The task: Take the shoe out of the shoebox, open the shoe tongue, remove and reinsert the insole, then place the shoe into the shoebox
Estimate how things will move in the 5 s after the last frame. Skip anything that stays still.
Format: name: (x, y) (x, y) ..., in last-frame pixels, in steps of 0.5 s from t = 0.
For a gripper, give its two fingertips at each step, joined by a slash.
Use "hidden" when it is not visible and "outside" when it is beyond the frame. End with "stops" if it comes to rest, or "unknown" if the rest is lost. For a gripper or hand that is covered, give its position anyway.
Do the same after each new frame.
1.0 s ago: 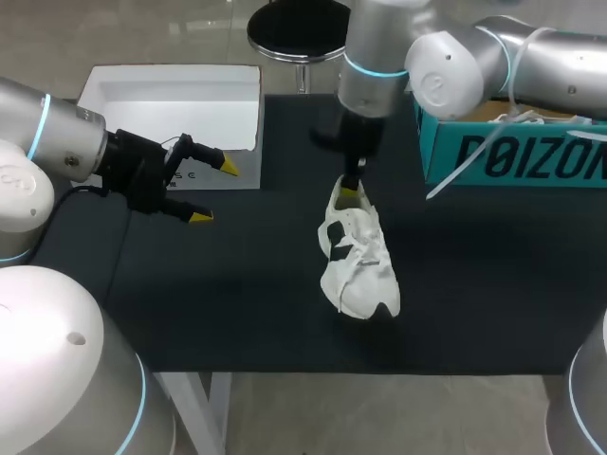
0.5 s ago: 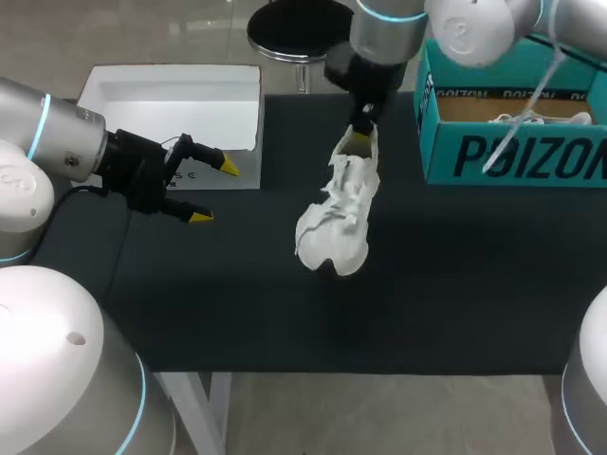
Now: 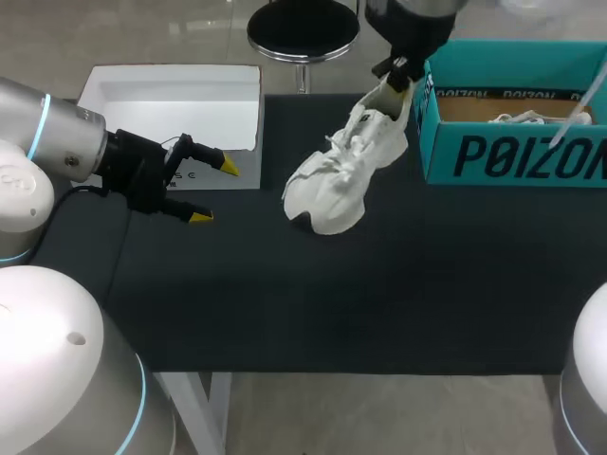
white sneaker: (348, 163) (358, 165) (388, 151) (435, 119) (449, 104) (458, 78) (487, 45) (511, 52) (521, 75) (529, 85) (533, 76)
white sneaker: (523, 136) (523, 136) (523, 136) (523, 136) (523, 136) (523, 136) (523, 136) (523, 136) (523, 134) (525, 126) (527, 113)
robot's right gripper: (399, 96)/(403, 93) (410, 93)/(414, 90) (419, 88)/(423, 85) (518, 54)/(523, 52) (517, 51)/(522, 49) (523, 35)/(528, 34) (570, 21)/(575, 21) (584, 32)/(589, 33) (591, 62)/(596, 62) (603, 70)/outside (605, 60)/outside

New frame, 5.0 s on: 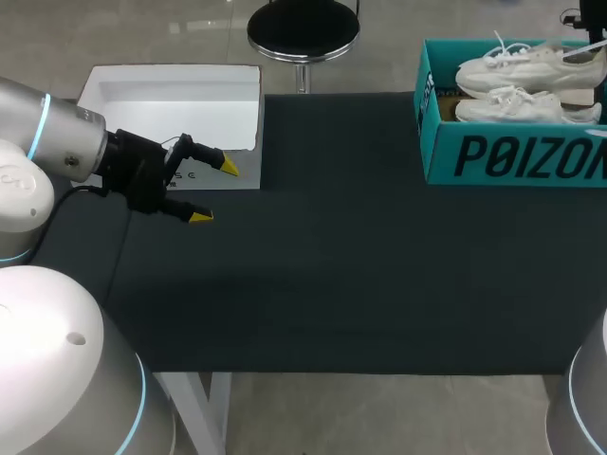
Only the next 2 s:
white sneaker: (533, 76) (529, 69) (531, 63) (530, 71) (525, 87)
white sneaker: (527, 113) (533, 125) (531, 136) stops
robot's right gripper: (605, 60)/outside (601, 51)/(605, 51) (605, 40)/outside (602, 51)/(605, 52) (594, 70)/(598, 70)

